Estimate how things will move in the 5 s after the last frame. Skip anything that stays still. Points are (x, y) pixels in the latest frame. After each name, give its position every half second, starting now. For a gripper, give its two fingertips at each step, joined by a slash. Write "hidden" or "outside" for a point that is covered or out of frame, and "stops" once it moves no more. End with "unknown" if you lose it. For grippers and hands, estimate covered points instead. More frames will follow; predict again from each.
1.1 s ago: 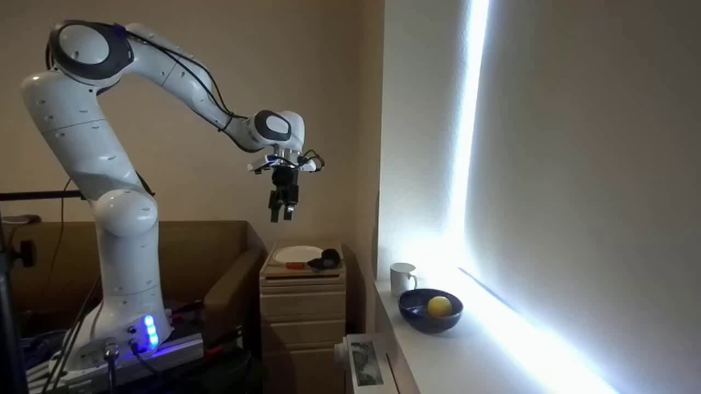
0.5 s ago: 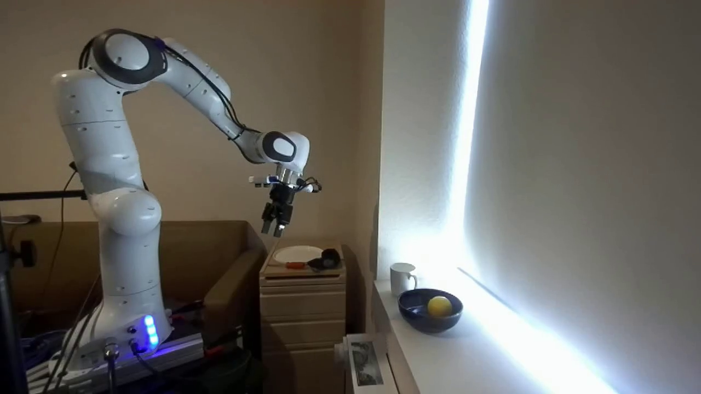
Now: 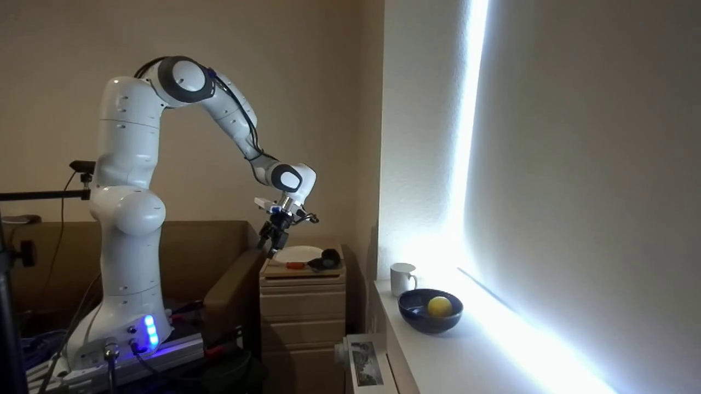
gripper: (270, 258)/(259, 250) (277, 260)/(270, 250) (293, 264)/(288, 252) (293, 266)/(289, 254) (294, 276)/(291, 263) (290, 277)/(288, 265) (295, 289)/(295, 276) (303, 291)/(303, 279) (305, 292)/(305, 279) (305, 289)/(305, 280) (305, 284)/(305, 282)

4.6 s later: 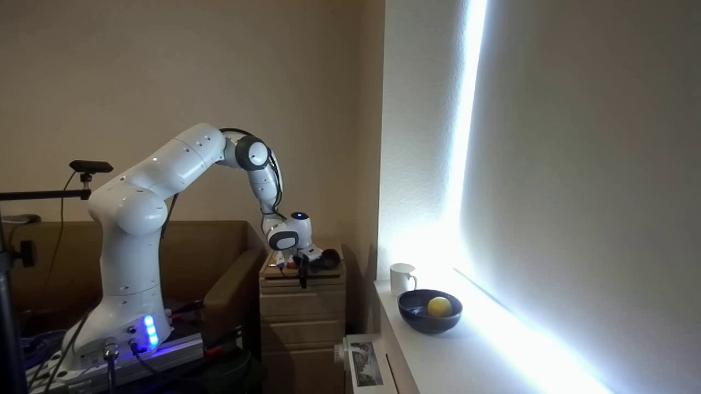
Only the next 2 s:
light wooden drawer: (302, 282) (301, 283) (300, 291) (299, 299) (298, 304)
gripper: (305, 288)/(306, 280) (306, 285)/(306, 284) (304, 298)/(304, 298) (303, 313)/(303, 313) (298, 321)/(303, 318)

